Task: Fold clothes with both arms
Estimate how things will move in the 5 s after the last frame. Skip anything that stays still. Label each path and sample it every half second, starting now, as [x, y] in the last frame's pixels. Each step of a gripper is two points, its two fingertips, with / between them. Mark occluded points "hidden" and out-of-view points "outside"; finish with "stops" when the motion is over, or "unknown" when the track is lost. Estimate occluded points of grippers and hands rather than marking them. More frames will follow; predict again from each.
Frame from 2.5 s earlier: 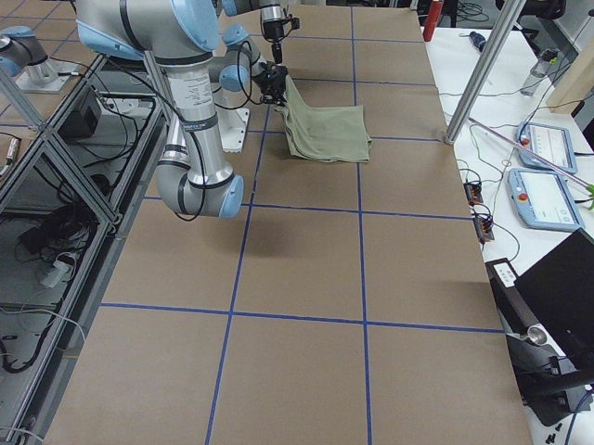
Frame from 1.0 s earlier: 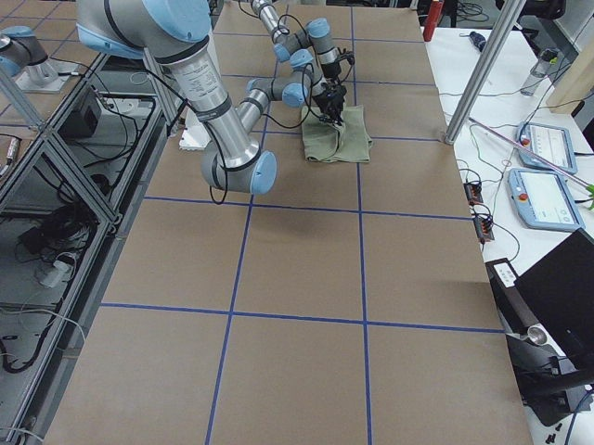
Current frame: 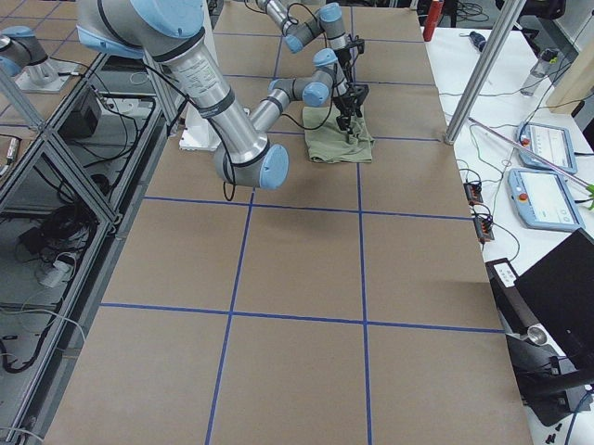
robot's right gripper: [360, 118]/[351, 134] [340, 116]/[336, 131] [348, 119]/[345, 133] [358, 123]/[355, 136] [361, 125]/[357, 135] [363, 125]/[358, 134] [362, 130]/[359, 134] [368, 135]/[368, 136] [378, 146]/[378, 146] [378, 127]/[375, 135] [379, 110]/[377, 124]

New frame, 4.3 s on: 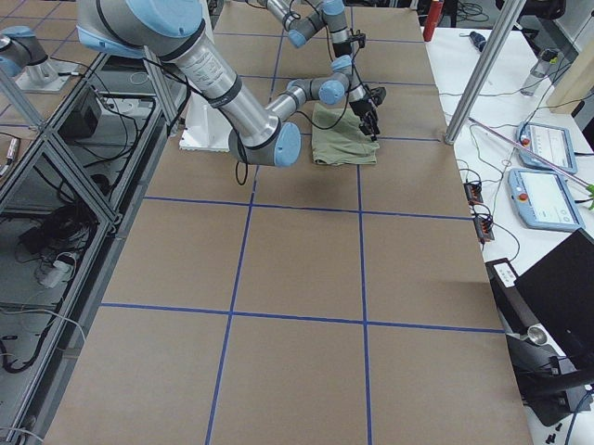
robot's left gripper: [351, 78]/[348, 86] [350, 90]/[351, 96] [356, 99]/[358, 103] [355, 106]/[357, 110] [355, 110]/[356, 112] [358, 108]/[358, 108] [365, 101]/[365, 101] [363, 95]/[363, 98] [354, 64]/[350, 73] [347, 25]/[340, 35] outside/[328, 3]
robot's right gripper: [378, 136]/[375, 141] [379, 111]/[376, 125] [377, 112]/[377, 127] [375, 117]/[375, 132] [375, 118]/[375, 133] [375, 118]/[375, 133] [375, 119]/[375, 134] [373, 121]/[373, 136] [379, 130]/[383, 146] [388, 180]/[399, 200] [352, 256]/[362, 284]

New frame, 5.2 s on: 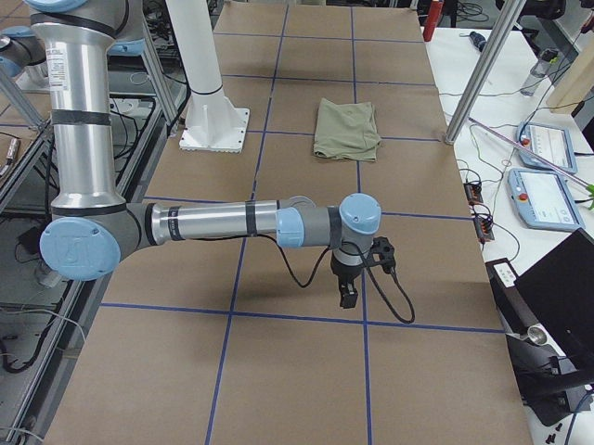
robot's right gripper: [338, 273]/[345, 303] [327, 284]/[332, 315] [323, 285]/[327, 316] stops

